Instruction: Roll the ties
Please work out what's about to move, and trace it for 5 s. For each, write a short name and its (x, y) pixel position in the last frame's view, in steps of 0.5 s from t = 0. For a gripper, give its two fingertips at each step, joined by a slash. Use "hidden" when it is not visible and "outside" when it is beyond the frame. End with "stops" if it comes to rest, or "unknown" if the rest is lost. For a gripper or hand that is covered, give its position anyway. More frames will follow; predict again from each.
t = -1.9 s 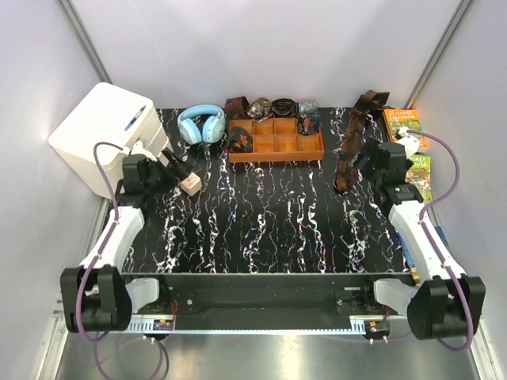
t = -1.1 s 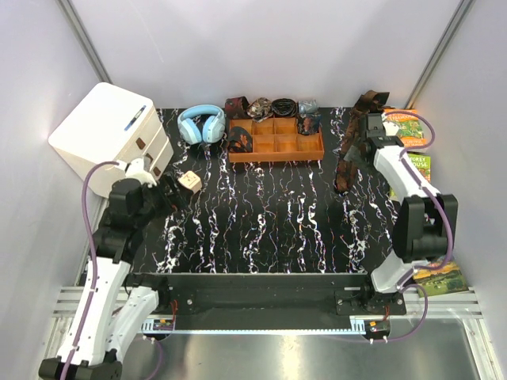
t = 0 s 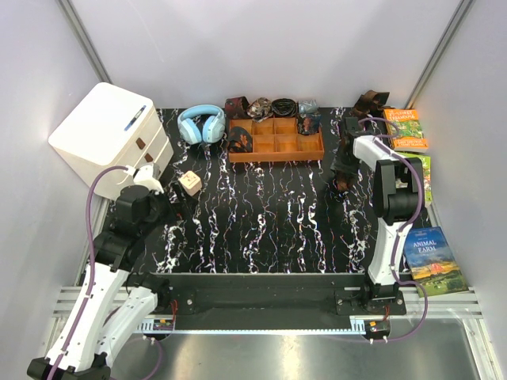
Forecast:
brown patterned tie: (354, 135) (354, 135) (356, 135) (358, 141) (360, 144) (360, 144) (360, 144) (354, 146) (339, 155) (328, 161) (328, 161)
left gripper: (197, 203)/(189, 218) (196, 203)/(188, 218) (196, 203)/(188, 218) (196, 203)/(187, 219) (196, 203)/(187, 219) (196, 203)/(187, 219) (196, 203)/(187, 219) (196, 203)/(187, 219) (207, 208)/(198, 224) (228, 212)/(220, 228) (254, 212)/(250, 228)
right gripper: (332, 169)/(347, 177) (333, 167)/(347, 173) (343, 171)/(354, 175) (348, 181)/(361, 188) (354, 179)/(369, 191) (350, 176)/(366, 185) (353, 177)/(366, 185) (347, 184)/(358, 191) (318, 191)/(329, 200) (297, 195)/(308, 206) (295, 196)/(306, 205)

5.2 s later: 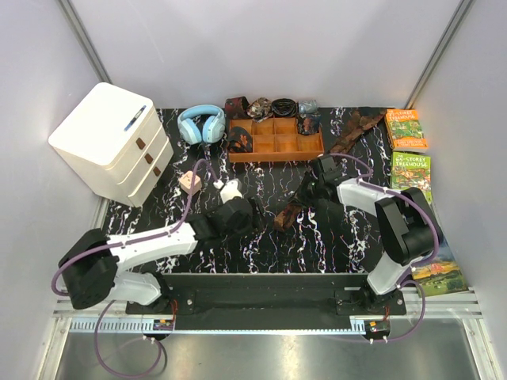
brown patterned tie: (328, 161) (328, 163) (330, 166) (330, 169) (330, 169) (330, 169) (329, 171) (326, 174) (323, 178) stops
left gripper: (265, 212)/(261, 229) (276, 217)/(270, 231) (283, 218)/(278, 232) (291, 226)/(286, 238) (296, 231)/(291, 243) (299, 231)/(293, 244) (299, 234)/(293, 246) (292, 239)/(284, 250) (285, 242)/(276, 253) stops
right gripper: (295, 196)/(305, 205) (297, 206)/(307, 214) (301, 214)/(310, 222) (305, 224)/(314, 232) (307, 227)/(316, 235) (307, 227)/(316, 236) (305, 228)/(315, 237) (303, 230)/(311, 240) (298, 230)/(305, 243) (290, 230)/(296, 242) (288, 232)/(295, 243)

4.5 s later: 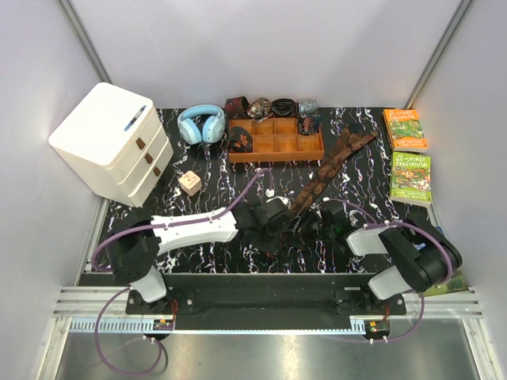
brown patterned tie: (322, 179) (320, 180) (319, 181) (317, 182) (314, 183) (313, 183) stops
left gripper: (283, 244)/(273, 254) (283, 242)/(274, 254) (283, 240)/(274, 254) (274, 234)/(267, 249) (265, 227)/(259, 244) (268, 227)/(261, 243) (266, 231)/(256, 246) (265, 236)/(252, 249) (264, 240)/(254, 250) (262, 244)/(255, 252) (258, 241)/(251, 246)
right gripper: (289, 230)/(295, 242) (288, 232)/(295, 243) (288, 234)/(295, 244) (280, 232)/(287, 241) (272, 230)/(278, 239) (269, 228)/(275, 237) (266, 225)/(272, 234) (262, 222)/(269, 231) (262, 224)/(269, 232) (262, 226)/(269, 233) (267, 226)/(275, 234)

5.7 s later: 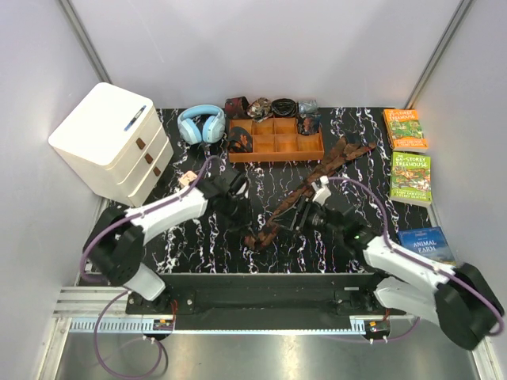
brown patterned tie: (309, 185) (308, 186) (307, 186) (307, 186) (307, 186) (310, 185) (313, 184) (316, 183) stops
left gripper: (253, 232)/(245, 235) (254, 226)/(246, 229) (254, 220)/(247, 224) (255, 218)/(248, 222) (253, 220)/(245, 224) (252, 216)/(242, 220) (253, 220)/(243, 225) (265, 230)/(254, 236) (268, 234)/(258, 241) (274, 231)/(265, 238) (280, 231)/(271, 239)
right gripper: (273, 219)/(285, 230) (264, 224)/(273, 237) (254, 229)/(259, 243) (248, 226)/(254, 241) (248, 226)/(253, 240) (254, 226)/(262, 243) (262, 227)/(272, 247) (268, 232)/(278, 250) (273, 233)/(284, 252) (276, 233)/(287, 253) (280, 233)/(291, 252)

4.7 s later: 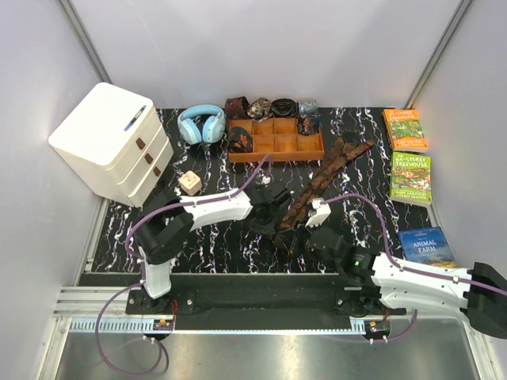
brown patterned tie: (318, 183) (320, 183) (321, 183) (320, 183) (319, 183) (318, 182) (314, 188) (310, 193) stops
left gripper: (279, 230)/(270, 237) (281, 233)/(273, 241) (284, 237)/(275, 244) (281, 234)/(273, 241) (282, 232)/(273, 239) (282, 223)/(274, 234) (259, 214)/(253, 230) (247, 207)/(241, 222) (266, 201)/(257, 206) (267, 207)/(257, 211) (260, 213)/(250, 217)
right gripper: (277, 234)/(289, 253) (282, 232)/(292, 252) (287, 230)/(296, 250) (290, 223)/(298, 240) (290, 220)/(298, 234) (287, 214)/(296, 230) (271, 224)/(281, 240) (261, 225)/(271, 241) (271, 205)/(279, 217) (267, 196)/(275, 207) (271, 196)/(279, 207)

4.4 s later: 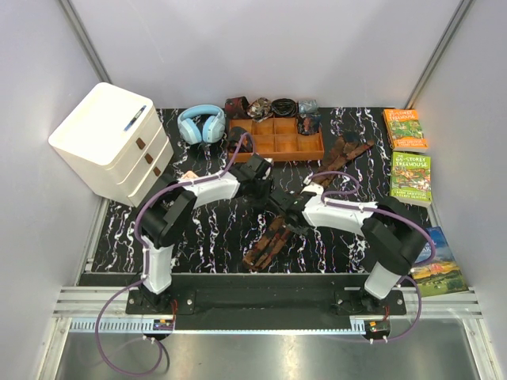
left gripper: (268, 206)/(258, 210) (261, 212)/(251, 216) (254, 218)/(244, 222) (247, 224)/(237, 228) (252, 231)/(242, 235) (256, 237)/(246, 242) (256, 239)/(246, 244) (243, 235)/(234, 242) (227, 235)/(219, 244) stops
right gripper: (267, 196)/(274, 207) (270, 196)/(279, 207) (273, 197)/(283, 206) (276, 198)/(287, 206) (278, 205)/(289, 212) (279, 212)/(291, 219) (277, 213)/(289, 220) (268, 205)/(280, 211) (257, 192)/(270, 197) (279, 189)/(293, 195) (315, 174)/(327, 183)

